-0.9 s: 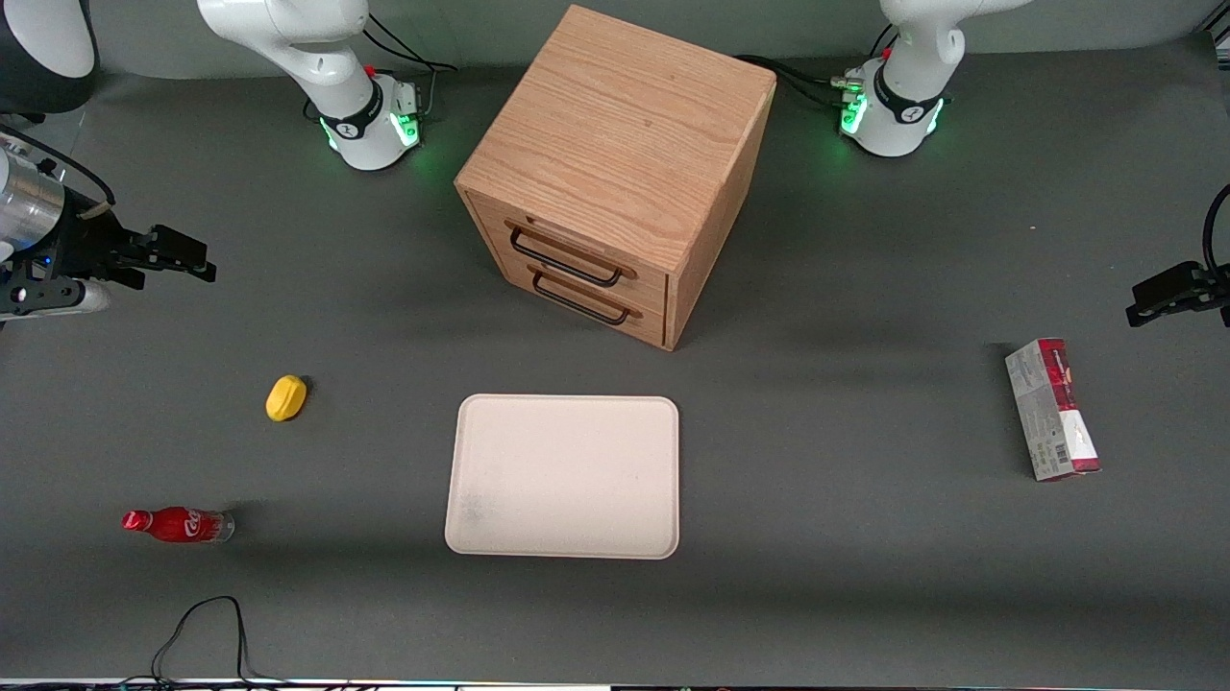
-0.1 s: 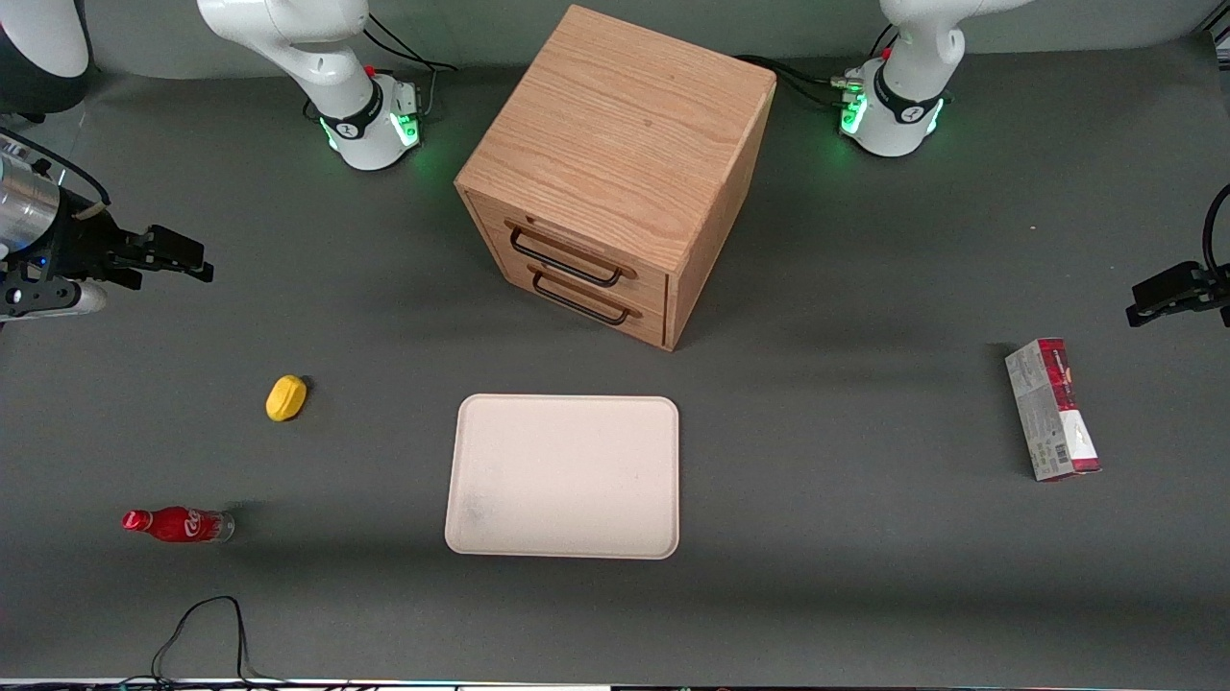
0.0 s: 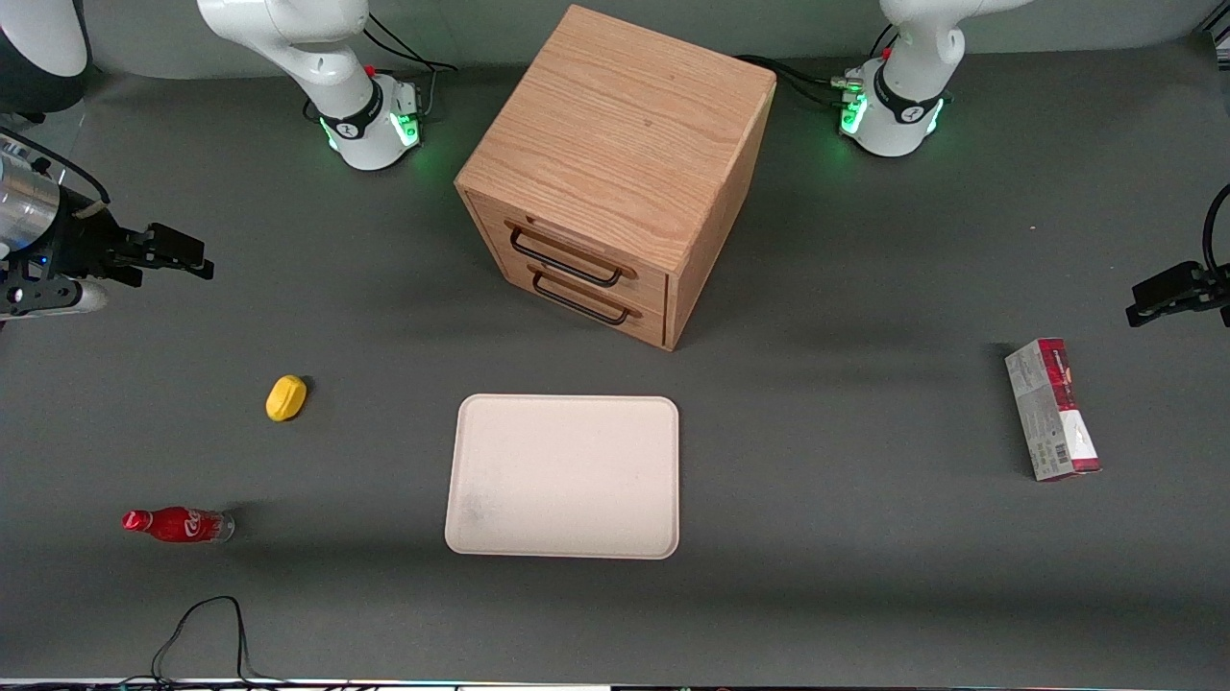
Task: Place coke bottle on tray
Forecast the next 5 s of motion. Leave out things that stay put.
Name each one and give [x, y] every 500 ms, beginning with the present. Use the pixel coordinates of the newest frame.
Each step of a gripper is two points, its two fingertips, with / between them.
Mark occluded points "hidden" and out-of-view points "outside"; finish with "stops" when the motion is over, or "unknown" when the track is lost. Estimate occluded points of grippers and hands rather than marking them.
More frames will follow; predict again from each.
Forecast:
red coke bottle: [183, 524] [183, 524] [183, 524] [183, 524] [183, 524] [183, 524] [183, 524] [183, 524] [181, 517] [127, 457] [125, 365]
gripper: [145, 281]/[210, 274] [91, 318]/[158, 314] [27, 437]/[91, 432] [88, 508]/[147, 503] [114, 521]/[171, 515] [129, 523]/[181, 516] [140, 522]/[171, 516] [145, 521]/[164, 517] [140, 514]/[159, 510] [79, 448]/[100, 444] [73, 352]/[94, 348]

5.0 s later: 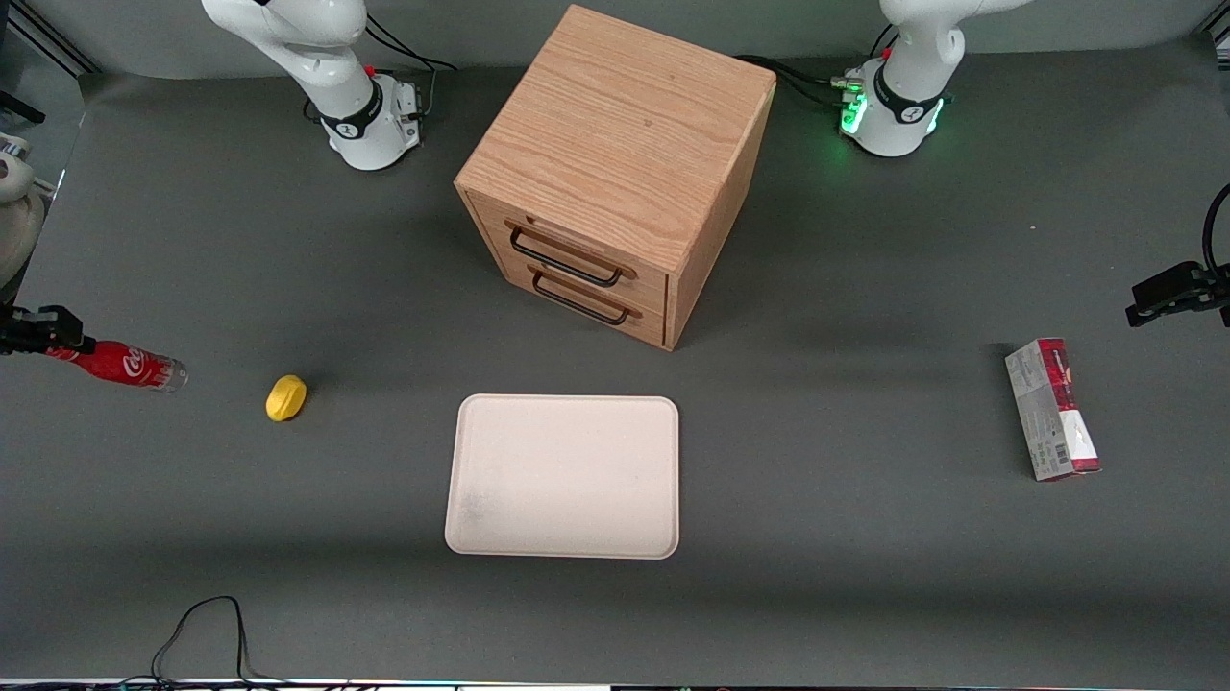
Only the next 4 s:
red coke bottle: [123, 365] [194, 383] [265, 401] [377, 469] [442, 511] [463, 515] stops
gripper: [72, 353]/[94, 349] [87, 329]/[108, 326] [199, 378]/[220, 379] [348, 456]/[367, 462] [409, 499]/[427, 507] [441, 501]/[458, 508] [426, 499]/[463, 513] [398, 483]/[453, 504] [257, 411]/[322, 416]

